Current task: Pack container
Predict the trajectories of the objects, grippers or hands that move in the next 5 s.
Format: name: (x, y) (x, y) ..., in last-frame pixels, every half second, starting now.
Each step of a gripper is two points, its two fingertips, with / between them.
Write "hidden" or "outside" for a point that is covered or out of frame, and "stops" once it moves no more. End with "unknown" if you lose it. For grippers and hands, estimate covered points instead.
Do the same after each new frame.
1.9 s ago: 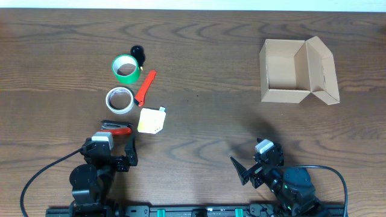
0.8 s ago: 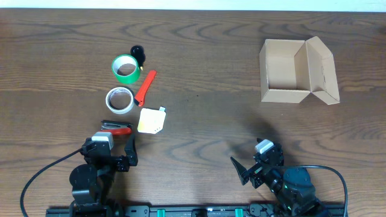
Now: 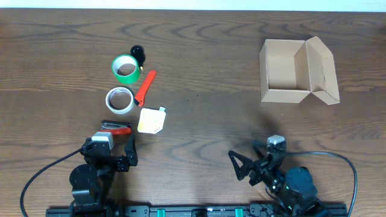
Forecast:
open cardboard box: (298, 71) (298, 71) (298, 71) (293, 70) (271, 67) (234, 73) (220, 77) (205, 81) stops
right gripper: (229, 152)/(254, 142) (239, 131)/(261, 133) (249, 92)/(266, 91) (253, 77)/(267, 77) (240, 83)/(249, 81) (219, 101)/(224, 96) (219, 108)/(222, 103) (218, 115)/(219, 110) (206, 118)/(217, 104) (211, 105)/(227, 94) (220, 101)/(233, 94)

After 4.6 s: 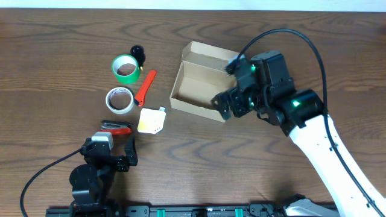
left gripper: (112, 135)/(133, 134) (112, 135)/(133, 134) (112, 135)/(133, 134) (112, 135)/(133, 134) (112, 135)/(133, 134) (112, 135)/(133, 134) (114, 136)/(136, 136) (119, 133)/(144, 136) (96, 99)/(119, 98) (106, 58)/(125, 58) (111, 67)/(127, 67)
right gripper: (213, 101)/(229, 92) (222, 101)/(234, 94) (230, 100)/(239, 97) (237, 99)/(246, 99) (243, 97)/(258, 97) (257, 126)/(275, 123) (258, 139)/(278, 135) stops

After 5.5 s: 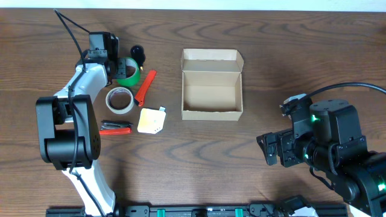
green tape roll: (127, 72) (124, 50) (186, 68) (203, 89) (202, 88) (198, 93) stops
left gripper: (113, 70)/(119, 70) (109, 48)/(116, 48) (171, 62)/(177, 64) (190, 81)/(195, 85) (191, 81)/(195, 84) (187, 81)/(196, 87) (182, 74)/(195, 83) (128, 74)/(143, 78) (113, 87)/(128, 90) (117, 88)/(126, 96) (123, 88)/(124, 95)

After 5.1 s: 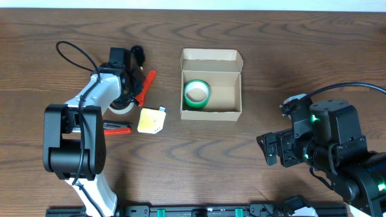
white tape roll: (121, 100) hidden hidden hidden hidden hidden hidden (197, 89) stops
left gripper: (124, 88)/(124, 94) (150, 91)/(152, 96) (177, 93)/(180, 98) (199, 95)/(202, 99) (200, 95)/(204, 99) (199, 93)/(204, 100) (198, 91)/(204, 102) (194, 78)/(206, 90) (133, 56)/(153, 63) (123, 57)/(142, 60) (122, 52)/(142, 54)

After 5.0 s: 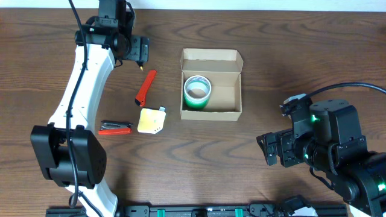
black correction tape dispenser: (138, 56) (138, 56) (138, 56) (138, 56) (138, 56) (138, 57) (137, 57) (141, 48) (144, 41) hidden hidden
left gripper: (122, 52)/(142, 54) (128, 51)/(146, 51) (130, 51)/(148, 49) (130, 52)/(147, 51) (131, 53)/(147, 52) (132, 55)/(144, 54) (131, 55)/(143, 54) (135, 45)/(147, 45) (153, 46)/(165, 47) (215, 80)/(226, 85) (214, 86)/(226, 90)

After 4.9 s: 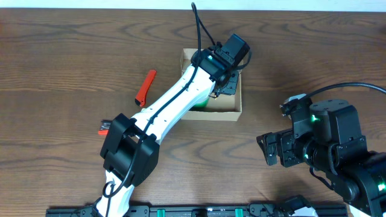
red and black stapler: (115, 127) (115, 127) (115, 127) (115, 127) (115, 127) (115, 127) (116, 126) (117, 125) (124, 121) (157, 106) (189, 91)
left gripper: (215, 86)/(226, 90) (213, 87)/(226, 90) (201, 71)/(217, 78) (148, 92)/(150, 107) (107, 109)/(99, 130) (113, 113)/(108, 133) (114, 115)/(110, 131) (114, 117)/(111, 130) (122, 115)/(119, 125) (157, 101)/(153, 110) (193, 87)/(186, 95)

